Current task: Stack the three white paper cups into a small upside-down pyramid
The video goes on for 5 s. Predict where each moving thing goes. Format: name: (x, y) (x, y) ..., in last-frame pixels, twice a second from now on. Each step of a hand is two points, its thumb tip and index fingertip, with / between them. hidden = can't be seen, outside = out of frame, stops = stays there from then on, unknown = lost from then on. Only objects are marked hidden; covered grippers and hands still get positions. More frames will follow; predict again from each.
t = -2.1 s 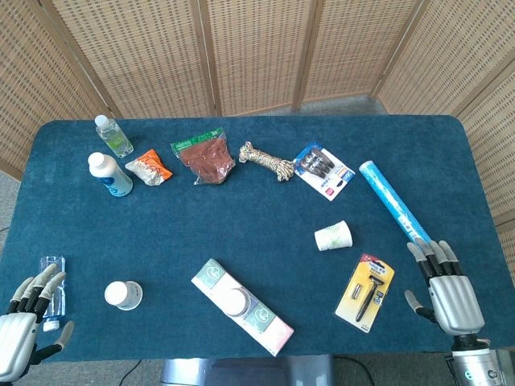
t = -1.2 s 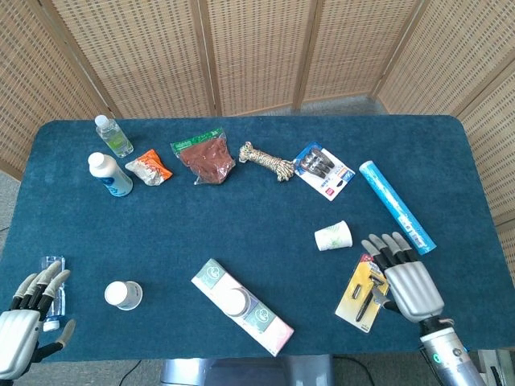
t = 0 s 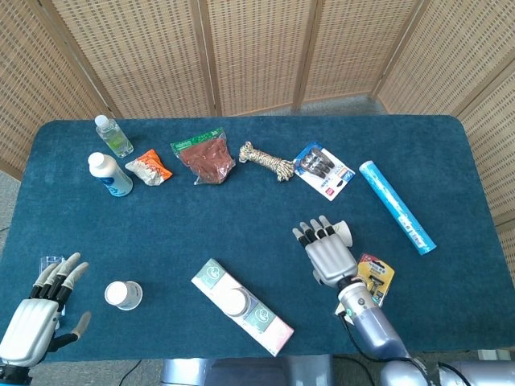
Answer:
white paper cup: (334, 236) (334, 236) hidden (334, 236) (334, 240) (323, 243) (298, 250) (288, 248) (291, 247) (299, 249) (299, 249)
left robot hand: (88, 314)/(87, 265) (85, 313)/(84, 264) (85, 314)/(83, 265) (85, 314)/(83, 265) (80, 315)/(78, 266) (79, 315)/(76, 266) (77, 316)/(73, 266) (74, 315)/(69, 266) (74, 316)/(70, 267) (76, 317)/(72, 267) (78, 316)/(76, 266)
right robot hand: (315, 272)/(295, 231) (320, 257)/(301, 218) (326, 253)/(311, 219) (331, 250)/(319, 222) (330, 254)/(319, 226) (322, 258)/(311, 227) (300, 260)/(292, 233) (290, 259)/(281, 233) (297, 257)/(286, 227) (315, 254)/(304, 216) (327, 258)/(313, 220)

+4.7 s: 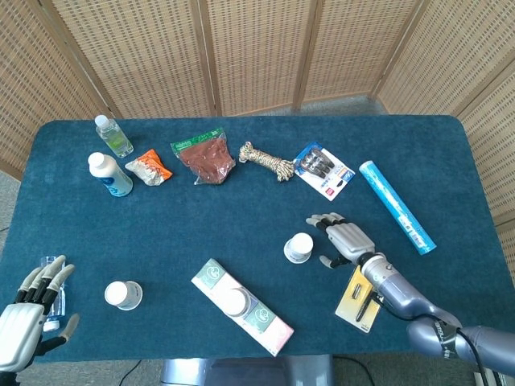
white paper cup: (299, 249) (299, 249) (299, 249) (299, 249) (298, 247) (290, 244) (272, 234) (261, 226) (260, 226) (253, 228) (247, 228)
left robot hand: (76, 316)/(73, 266) (80, 315)/(78, 266) (78, 315)/(76, 266) (76, 316)/(73, 267) (73, 317)/(69, 268) (72, 318)/(68, 269) (67, 319)/(63, 270) (64, 319)/(59, 270) stops
right robot hand: (321, 257)/(307, 220) (331, 259)/(317, 220) (311, 263)/(295, 224) (301, 262)/(284, 224) (302, 257)/(287, 228) (297, 255)/(283, 232) (278, 244)/(264, 221) (265, 236)/(252, 213) (263, 235)/(250, 212) (256, 238)/(243, 215) (249, 239)/(235, 214)

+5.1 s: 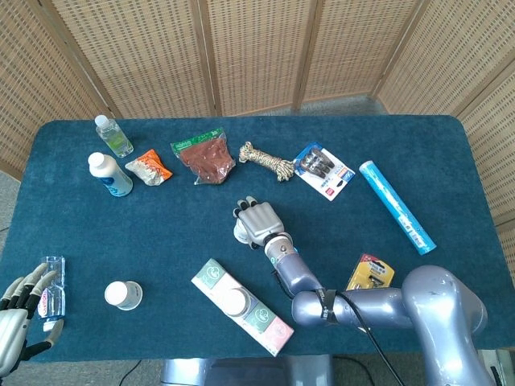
white paper cup: (236, 302) (236, 302) (236, 302) (236, 302) (236, 302) (236, 302) (236, 302) (235, 302) (223, 291) (190, 265) (173, 251)
left robot hand: (62, 322)/(56, 273) (68, 318)/(64, 269) (99, 311)/(108, 262) (149, 310)/(171, 269) (192, 313)/(223, 279) (219, 317)/(253, 286) (230, 319)/(258, 295) (235, 316)/(251, 299) (226, 303)/(235, 287) (195, 277)/(201, 259) (177, 259)/(182, 241)
right robot hand: (249, 240)/(235, 214) (260, 240)/(241, 206) (301, 228)/(286, 192) (327, 224)/(316, 185) (350, 226)/(341, 185) (364, 230)/(357, 188) (369, 233)/(362, 191) (369, 235)/(362, 194) (368, 237)/(361, 195) (362, 238)/(355, 196) (355, 241)/(348, 200)

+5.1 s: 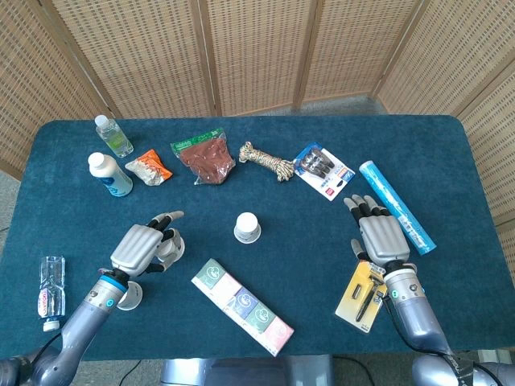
white paper cup: (170, 248) (188, 240) (201, 234) (212, 230) (220, 229) (226, 222) stops
left robot hand: (174, 256)/(178, 238) (193, 249)/(198, 231) (207, 241)/(212, 225) (219, 238)/(223, 222) (226, 237)/(229, 220) (226, 237)/(231, 216) (225, 239)/(229, 212) (225, 240)/(233, 203) (212, 244)/(223, 202) (174, 271)/(195, 229) (129, 305)/(158, 258)
right robot hand: (354, 241)/(346, 200) (355, 242)/(347, 201) (357, 242)/(350, 200) (360, 241)/(355, 199) (363, 241)/(357, 199) (365, 242)/(359, 201) (365, 243)/(360, 202) (365, 245)/(360, 203) (363, 244)/(358, 202) (360, 243)/(355, 202) (358, 243)/(354, 202)

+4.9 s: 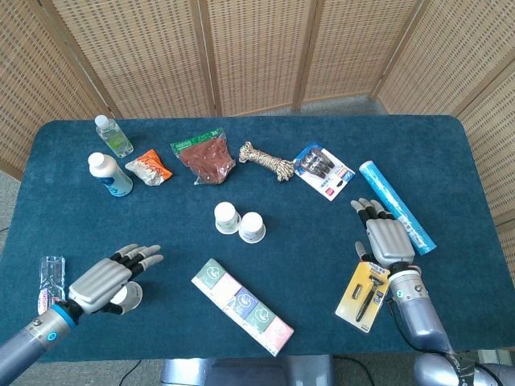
white paper cup: (124, 295) (124, 295) (125, 295) (125, 295) (125, 295) (125, 294) (129, 281) (160, 250) (195, 226) (218, 214) (227, 213)
left robot hand: (130, 306)/(163, 257) (121, 302)/(141, 261) (115, 314)/(136, 270) (118, 315)/(136, 274) (120, 312)/(133, 281) (122, 307)/(133, 286) (126, 294)/(137, 274) (155, 262)/(167, 243) (191, 237)/(203, 218) (214, 225)/(225, 206) (224, 222)/(235, 205)
right robot hand: (357, 243)/(353, 202) (359, 244)/(355, 203) (360, 244)/(357, 203) (361, 246)/(358, 205) (365, 247)/(362, 206) (367, 249)/(365, 207) (366, 249)/(364, 208) (367, 251)/(365, 209) (372, 255)/(369, 213) (380, 258)/(377, 216) (383, 258)/(381, 216)

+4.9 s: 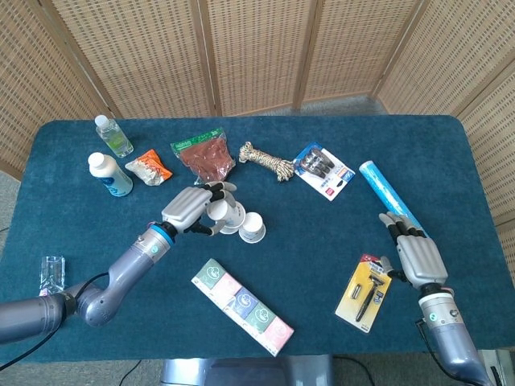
left robot hand: (224, 222)/(235, 205) (226, 223)/(237, 206) (228, 224)/(240, 205) (229, 222)/(243, 195) (231, 222)/(247, 190) (232, 224)/(248, 190) (230, 223)/(247, 185) (235, 224)/(250, 185) (241, 226)/(255, 187) (244, 227)/(259, 187) (237, 228)/(254, 193)
right robot hand: (383, 258)/(381, 216) (384, 258)/(382, 216) (385, 259)/(384, 216) (385, 260)/(384, 217) (388, 260)/(386, 217) (389, 260)/(386, 217) (389, 260)/(386, 217) (390, 260)/(388, 217) (393, 260)/(391, 217) stops

